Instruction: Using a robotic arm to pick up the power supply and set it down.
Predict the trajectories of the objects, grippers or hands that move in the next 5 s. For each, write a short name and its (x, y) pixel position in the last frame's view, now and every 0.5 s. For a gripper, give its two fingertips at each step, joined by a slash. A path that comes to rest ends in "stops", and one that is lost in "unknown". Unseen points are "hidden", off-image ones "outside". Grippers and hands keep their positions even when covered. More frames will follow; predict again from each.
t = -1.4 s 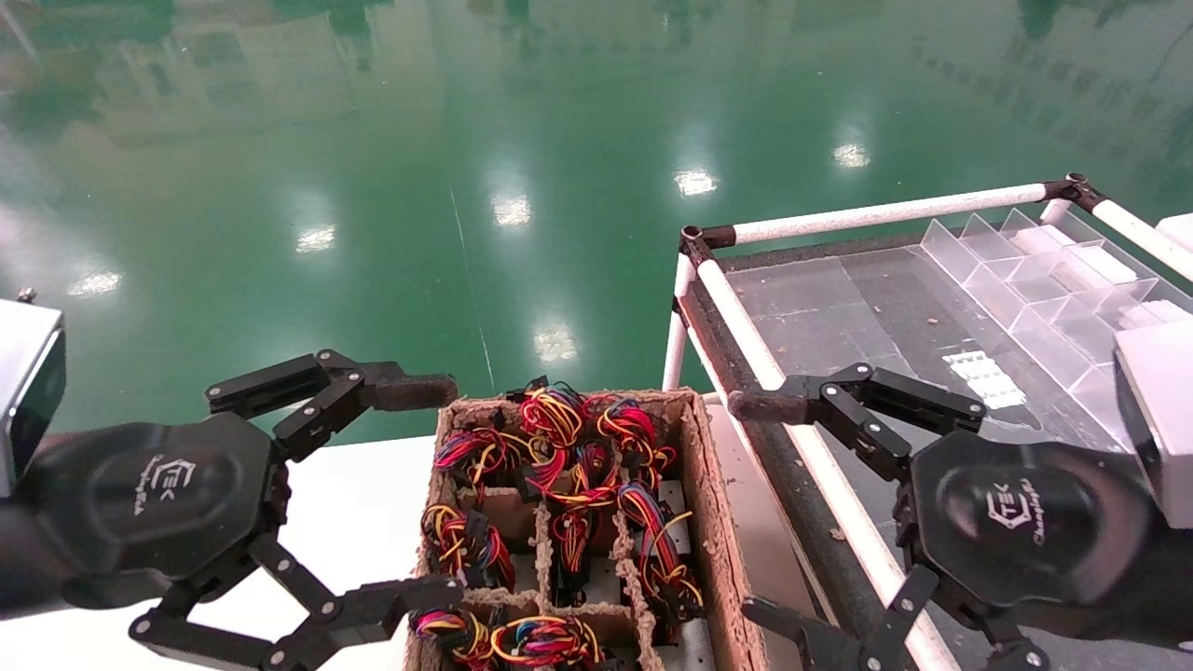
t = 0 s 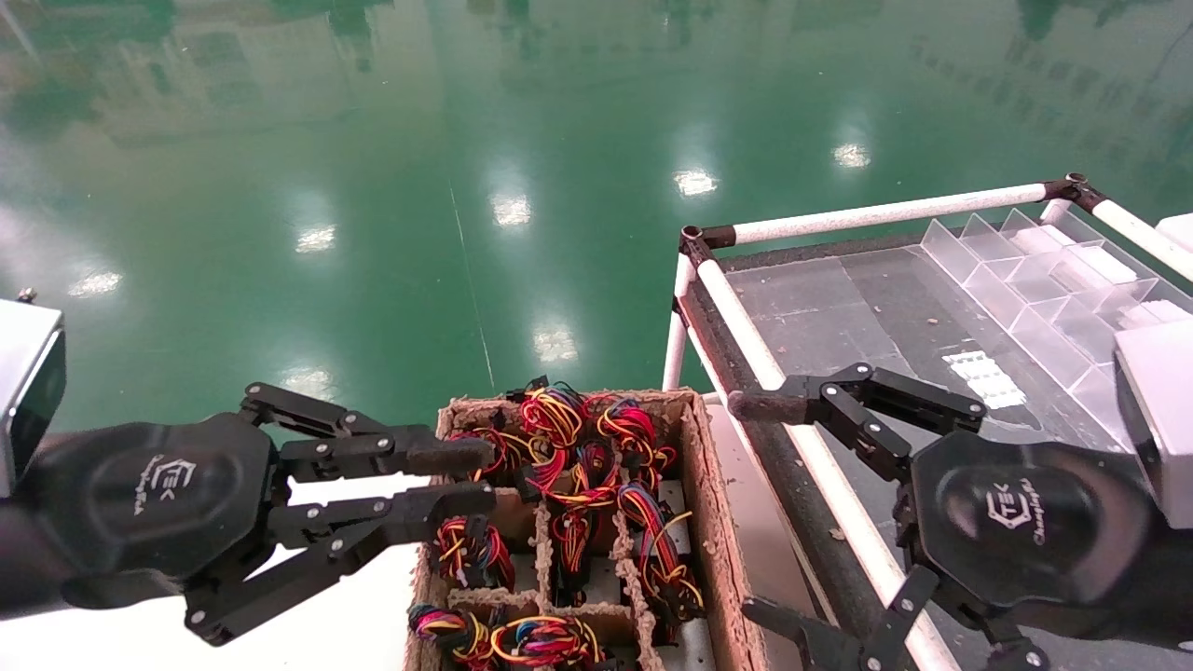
gray power supply with colored cables: (671, 609) (671, 609) (671, 609) (671, 609) (671, 609) (671, 609) (671, 609) (671, 608) (672, 589) (675, 520) (709, 404)
robot's left gripper: (489, 512)/(489, 444) (493, 484)/(493, 469) (493, 485)/(493, 468) (489, 515)/(489, 442) (471, 561)/(473, 408) (453, 590)/(458, 391) stops
robot's right gripper: (719, 612)/(729, 442) (719, 612)/(729, 442) (720, 583)/(734, 432) (706, 534)/(729, 438) (654, 571)/(676, 491) (625, 578)/(644, 502) (622, 556)/(637, 505) (628, 535)/(634, 516) (632, 501)/(633, 497) (645, 395)/(647, 392) (721, 199)/(723, 196)

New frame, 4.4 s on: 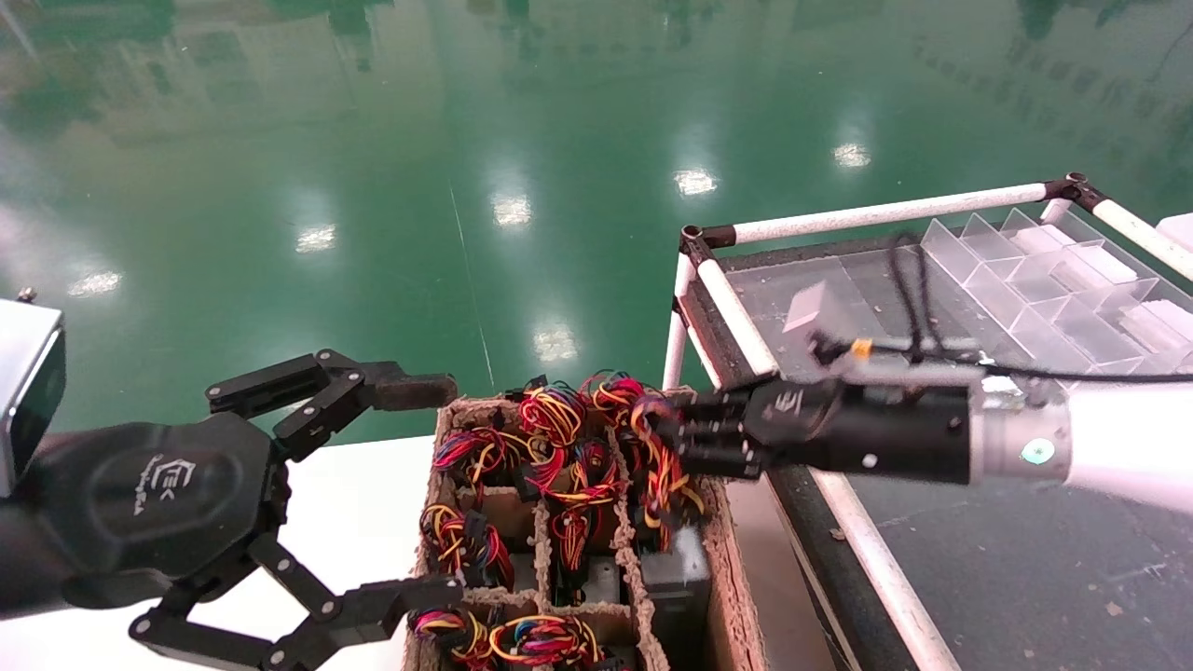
gray power supply with colored cables: (669, 546) (699, 414) (750, 367) (802, 319) (838, 278) (812, 263) (787, 247) (765, 236) (759, 239) stops
robot's right gripper: (639, 424)/(640, 421) (700, 242)/(701, 239) (832, 53)/(835, 51) (899, 68)/(902, 67) (857, 109)/(861, 108) (778, 113)/(781, 112) (758, 104)/(761, 102) (760, 102)/(764, 100) (752, 111)/(757, 109) (756, 127)/(774, 118) (763, 87)/(811, 68)

